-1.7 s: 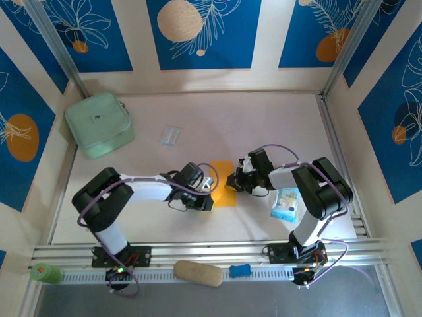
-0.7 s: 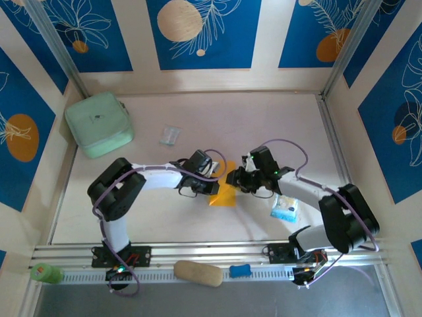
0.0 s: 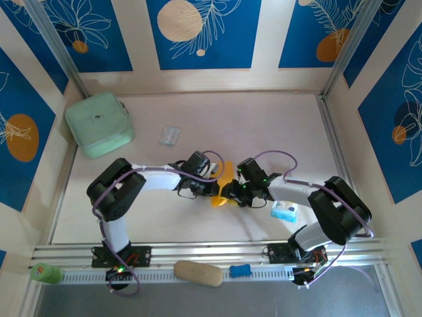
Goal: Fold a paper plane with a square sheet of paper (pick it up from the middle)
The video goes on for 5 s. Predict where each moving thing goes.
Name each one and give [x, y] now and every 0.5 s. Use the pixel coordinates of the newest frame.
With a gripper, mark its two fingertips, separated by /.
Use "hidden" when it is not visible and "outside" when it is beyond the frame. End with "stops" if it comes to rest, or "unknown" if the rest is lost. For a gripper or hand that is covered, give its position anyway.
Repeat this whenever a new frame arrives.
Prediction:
orange sheet of paper: [222, 183] [222, 182] [222, 181] [223, 184] [222, 185] [221, 185] [220, 186] [229, 174] [240, 169] [243, 178] [246, 182]
robot's left gripper: [218, 194]/[218, 194] [217, 194]/[217, 194] [217, 194]/[217, 194] [217, 194]/[217, 194] [217, 194]/[217, 194] [217, 194]/[217, 194] [213, 194]/[215, 194] [204, 184]/[208, 184] [174, 174]/[181, 173] [164, 176]/[170, 174] [172, 168]/[180, 166]
robot's right gripper: [223, 196]/[230, 200] [223, 180]/[231, 186] [225, 181]/[232, 187] [225, 184]/[233, 190] [228, 185]/[234, 191] [229, 185]/[231, 187] [231, 183]/[231, 183] [235, 172]/[235, 172] [248, 160]/[249, 160] [205, 186]/[216, 181] [251, 182]/[259, 185]

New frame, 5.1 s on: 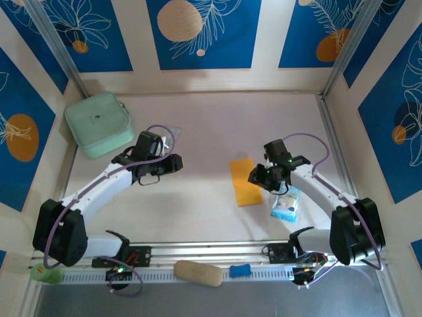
orange sheet of paper: [246, 182] [246, 182] [239, 183] [231, 184] [225, 185] [224, 184] [224, 183] [224, 183] [224, 183] [224, 183] [217, 178]
robot's left gripper: [173, 166]/[180, 164] [174, 166]/[182, 163] [175, 169]/[183, 166] [178, 171]/[186, 167] [184, 174]/[191, 170] [198, 184]/[205, 181] [207, 189]/[213, 186] [210, 193]/[215, 190] [212, 192]/[215, 190] [213, 191]/[213, 191] [208, 183]/[208, 183]
robot's right gripper: [252, 181]/[259, 185] [246, 180]/[250, 183] [230, 192]/[234, 194] [228, 181]/[232, 184] [228, 186]/[230, 188] [227, 185]/[229, 187] [226, 184]/[229, 187] [226, 184]/[228, 186] [226, 184]/[228, 186] [225, 183]/[228, 186] [219, 180]/[226, 181]

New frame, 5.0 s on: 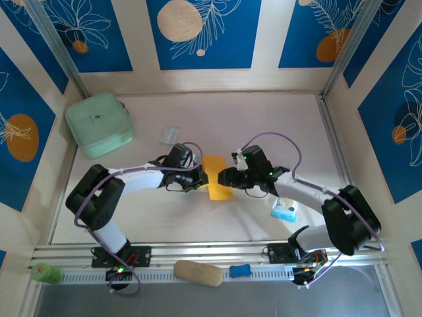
orange sheet of paper: [217, 178] [216, 176] [216, 176] [216, 176] [212, 177] [210, 181] [210, 184] [208, 188] stops
robot's left gripper: [208, 183]/[208, 183] [208, 182]/[208, 182] [208, 182]/[208, 182] [208, 182]/[208, 182] [207, 182]/[208, 181] [187, 175]/[196, 170] [188, 174]/[193, 172] [198, 180]/[200, 179] [199, 185]/[200, 184] stops
robot's right gripper: [219, 180]/[226, 181] [206, 202]/[213, 192] [208, 201]/[213, 190] [212, 196]/[215, 191] [215, 191]/[215, 191] [209, 196]/[209, 196] [202, 204]/[202, 204] [202, 206]/[202, 206] [204, 201]/[204, 201] [210, 197]/[210, 197] [211, 196]/[211, 196]

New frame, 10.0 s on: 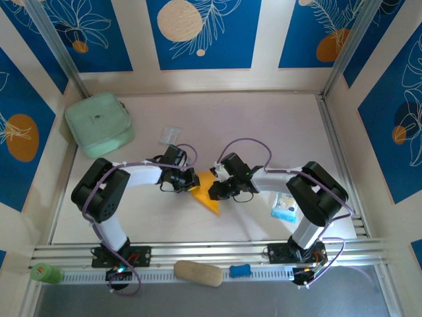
robot's left gripper: [198, 186]/[199, 186] [198, 186]/[199, 186] [198, 186]/[199, 186] [198, 186]/[199, 186] [198, 186]/[199, 186] [195, 178]/[199, 176] [194, 187]/[194, 187] [201, 193]/[201, 193] [201, 197]/[201, 197] [201, 197]/[202, 197] [202, 186]/[204, 185]

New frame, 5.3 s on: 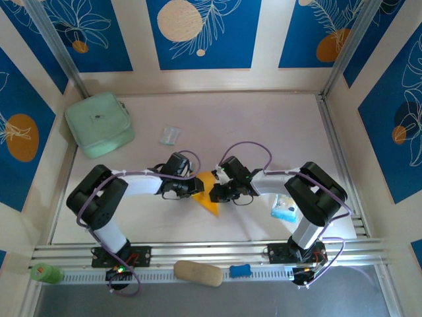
robot's left gripper: [200, 192]/[203, 191] [201, 191]/[203, 190] [202, 186]/[205, 185] [204, 186]/[206, 186] [204, 187]/[206, 186] [204, 186]/[207, 185] [203, 183]/[205, 182] [205, 192]/[206, 192] [204, 200]/[205, 200] stops
robot's right gripper: [211, 199]/[211, 199] [212, 198]/[212, 198] [212, 198]/[212, 198] [212, 198]/[212, 198] [213, 197]/[213, 197] [213, 198]/[213, 198] [212, 197]/[212, 197] [212, 195]/[212, 195] [212, 195]/[212, 195] [213, 192]/[218, 192] [206, 203]/[207, 203]

